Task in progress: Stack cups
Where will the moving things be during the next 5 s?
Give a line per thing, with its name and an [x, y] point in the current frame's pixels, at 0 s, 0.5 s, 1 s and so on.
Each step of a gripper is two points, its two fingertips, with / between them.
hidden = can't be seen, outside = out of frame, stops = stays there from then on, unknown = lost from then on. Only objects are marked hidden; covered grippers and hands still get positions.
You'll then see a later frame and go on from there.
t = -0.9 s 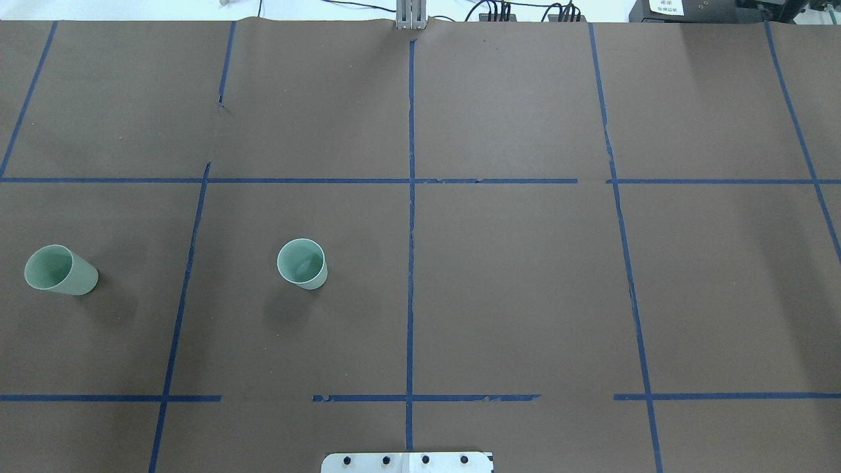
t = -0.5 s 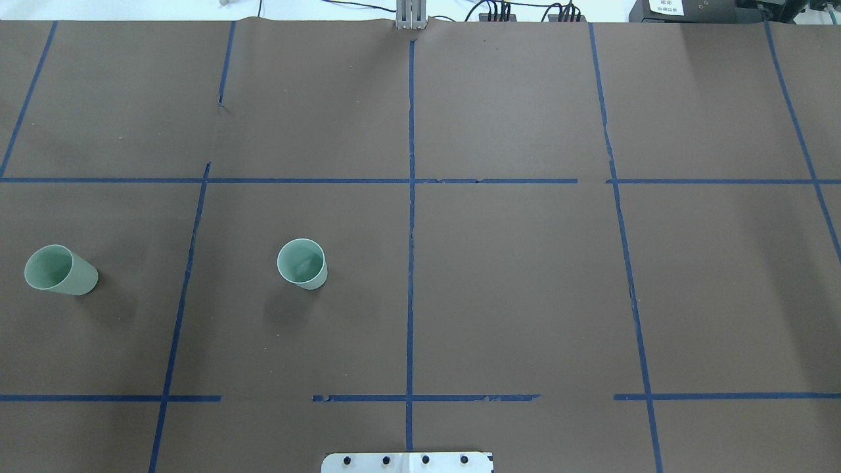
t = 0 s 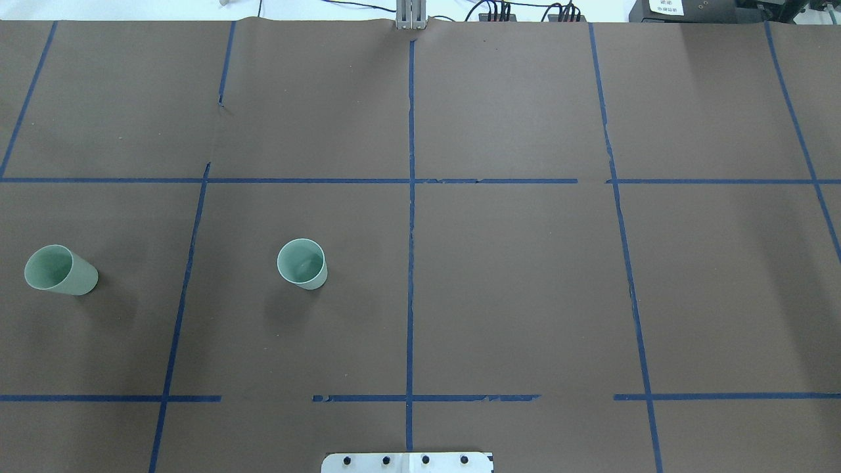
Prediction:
light green cup: [60, 271] [60, 271] [62, 269] [63, 267] [64, 265] [132, 246] [199, 227] [257, 223] [289, 243] [298, 246] [301, 259]
robot's left gripper: outside outside outside/[41, 243] [16, 261]/[55, 260] [38, 261]/[42, 261] [56, 232]/[58, 232] [160, 200]/[161, 200] [238, 234]/[240, 233] [265, 248]/[266, 247] [267, 250]/[272, 247] [239, 256]/[287, 234]

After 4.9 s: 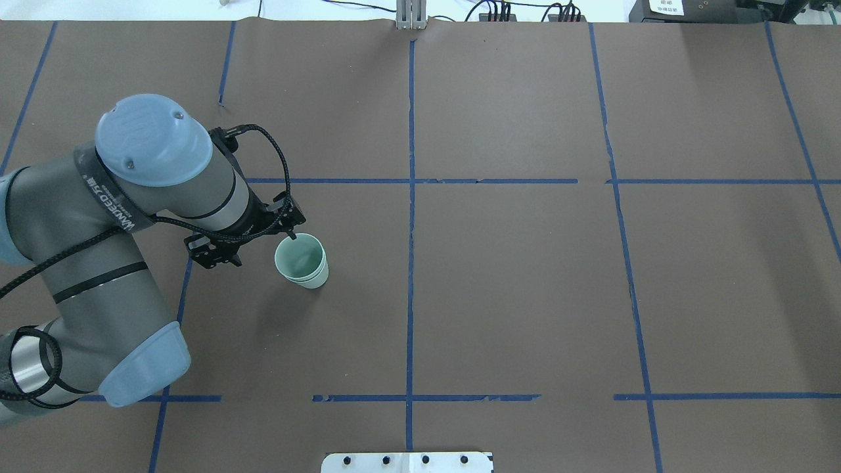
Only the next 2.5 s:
robot's left gripper: [242, 256]/[286, 235] [189, 224]/[246, 207] [11, 173]/[73, 178] outside outside outside

